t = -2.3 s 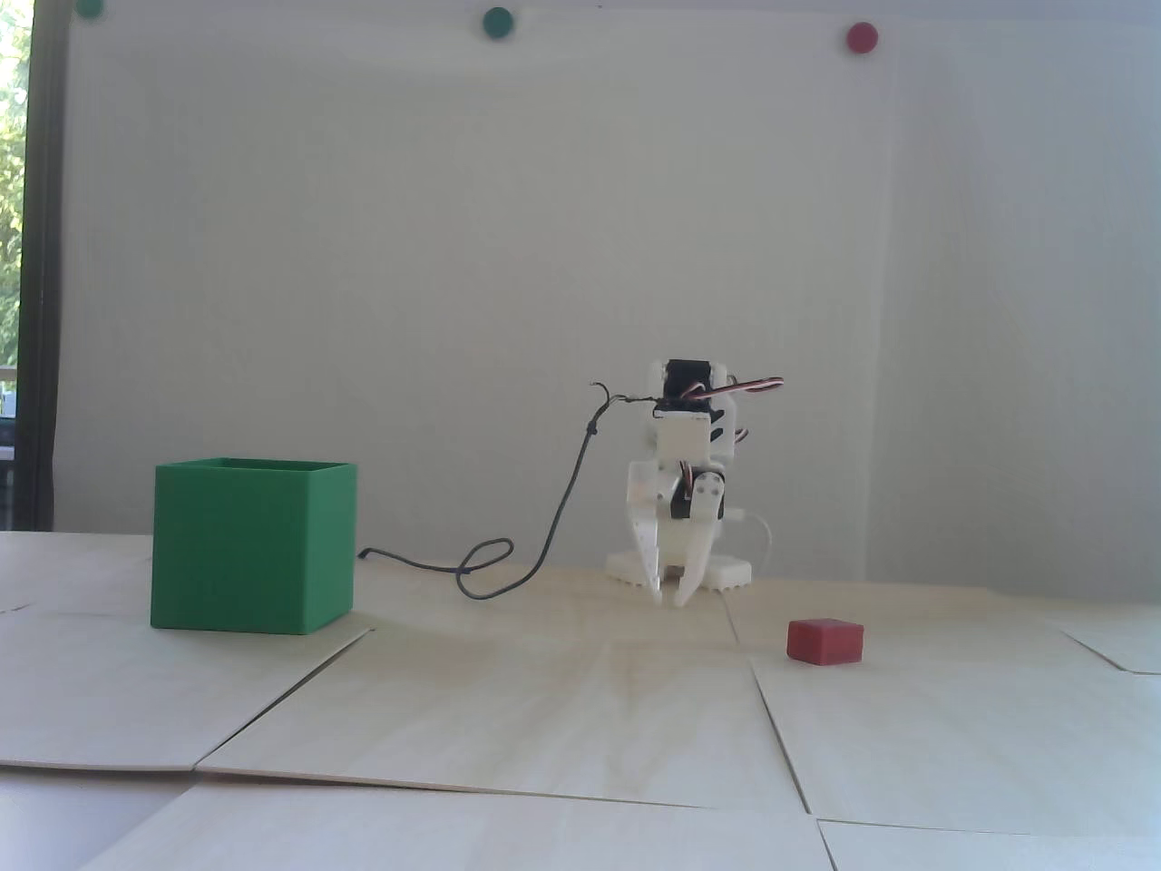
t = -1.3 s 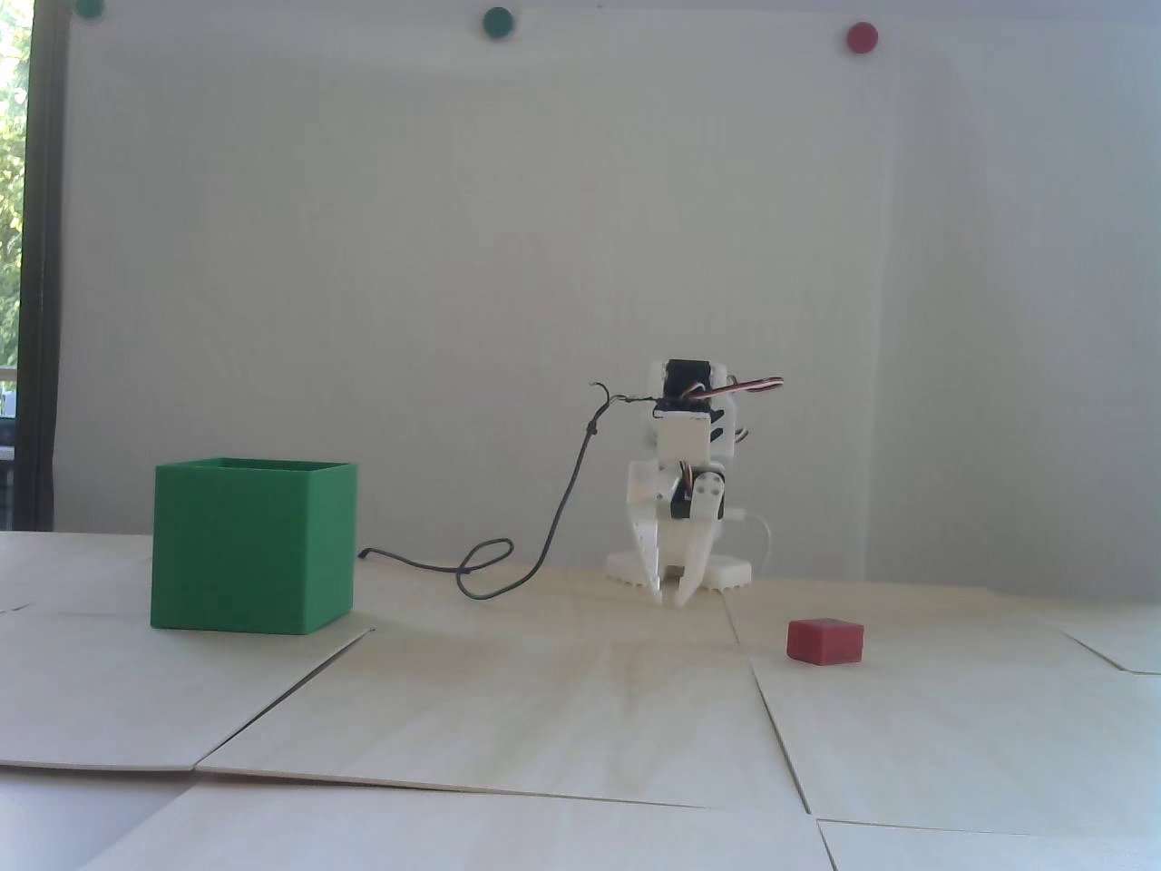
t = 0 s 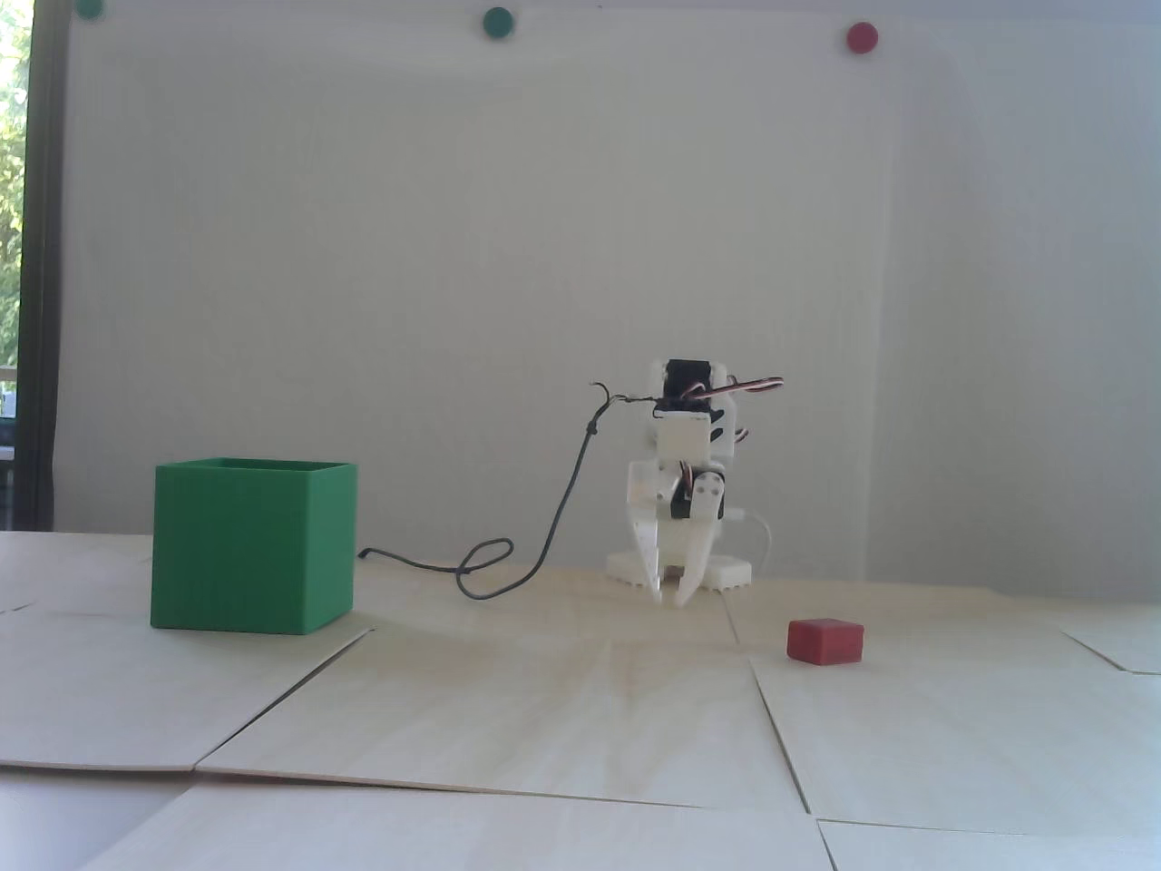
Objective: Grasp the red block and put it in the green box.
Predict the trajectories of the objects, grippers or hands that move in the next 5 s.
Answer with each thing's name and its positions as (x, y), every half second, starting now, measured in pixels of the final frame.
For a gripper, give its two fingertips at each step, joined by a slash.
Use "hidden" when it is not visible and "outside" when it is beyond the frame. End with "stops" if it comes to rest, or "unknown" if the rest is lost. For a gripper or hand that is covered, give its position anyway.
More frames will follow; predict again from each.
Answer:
red block: (825, 641) (825, 641) (825, 641) (825, 641) (825, 641) (825, 641) (825, 641) (825, 641) (803, 638) (683, 526) (528, 373)
gripper: (683, 592)/(683, 592) (683, 592)/(683, 592) (683, 592)/(683, 592) (741, 548)/(741, 548) (846, 483)/(849, 481) (886, 575)/(887, 574) (779, 594)/(770, 594) (787, 624)/(776, 628) (785, 656)/(781, 661) (733, 548)/(728, 546) (515, 373)/(504, 364)

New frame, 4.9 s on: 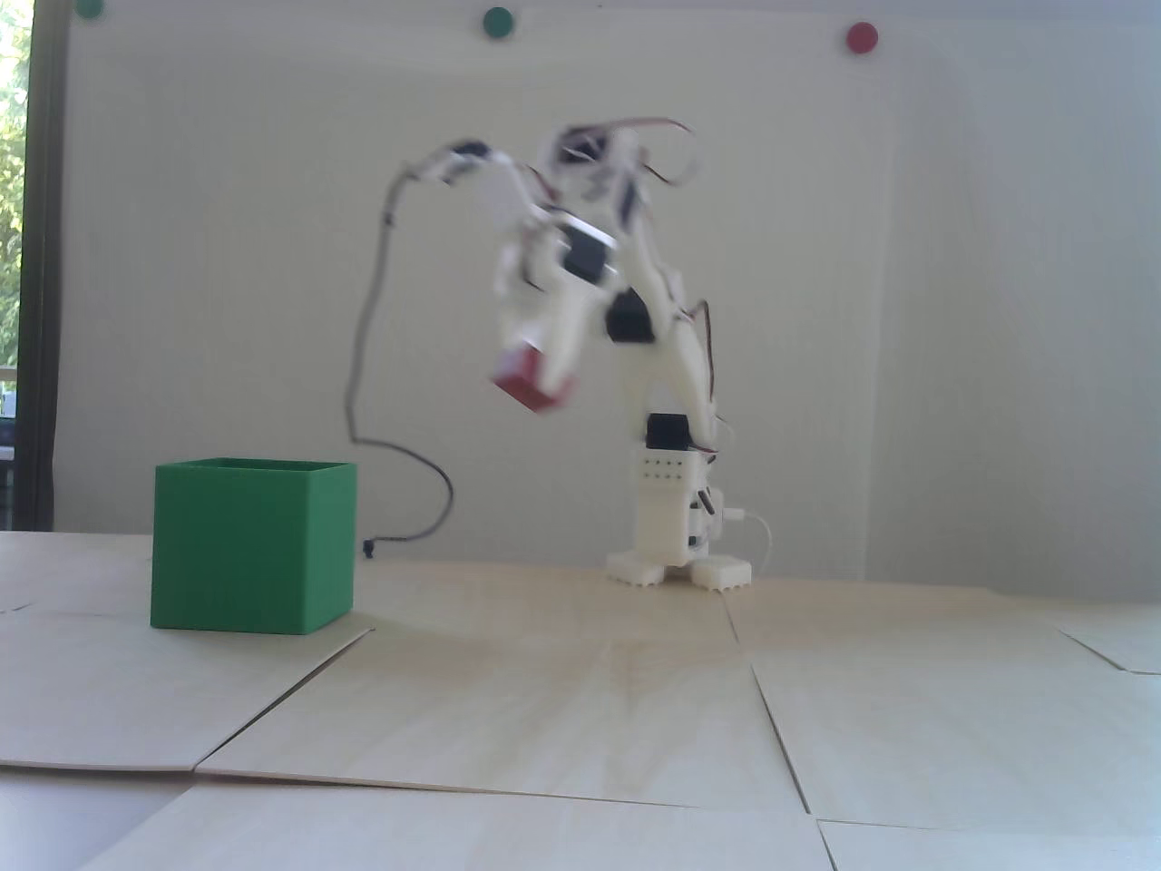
red block: (533, 377) (505, 356) (477, 335) (342, 305) (245, 287) hidden hidden hidden hidden hidden hidden
gripper: (541, 385)/(530, 376) (531, 417)/(522, 413) (495, 352)/(486, 344) (347, 292)/(339, 278) (245, 284)/(234, 259) (258, 281)/(213, 169) (491, 389)/(490, 388) (699, 415)/(699, 415) (708, 500)/(708, 500) (709, 337)/(708, 337) (691, 548)/(691, 548)

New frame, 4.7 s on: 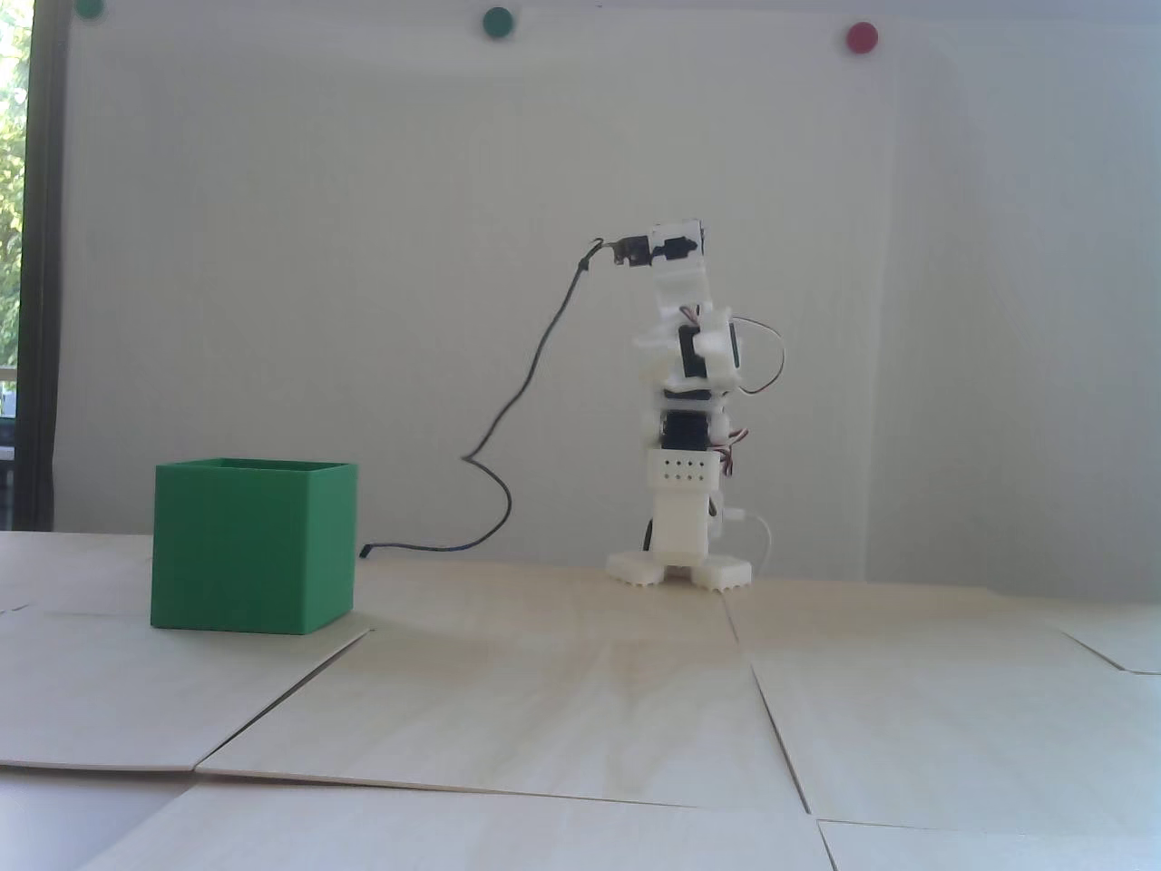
gripper: (707, 343)/(707, 343) (686, 581)/(686, 580) stops

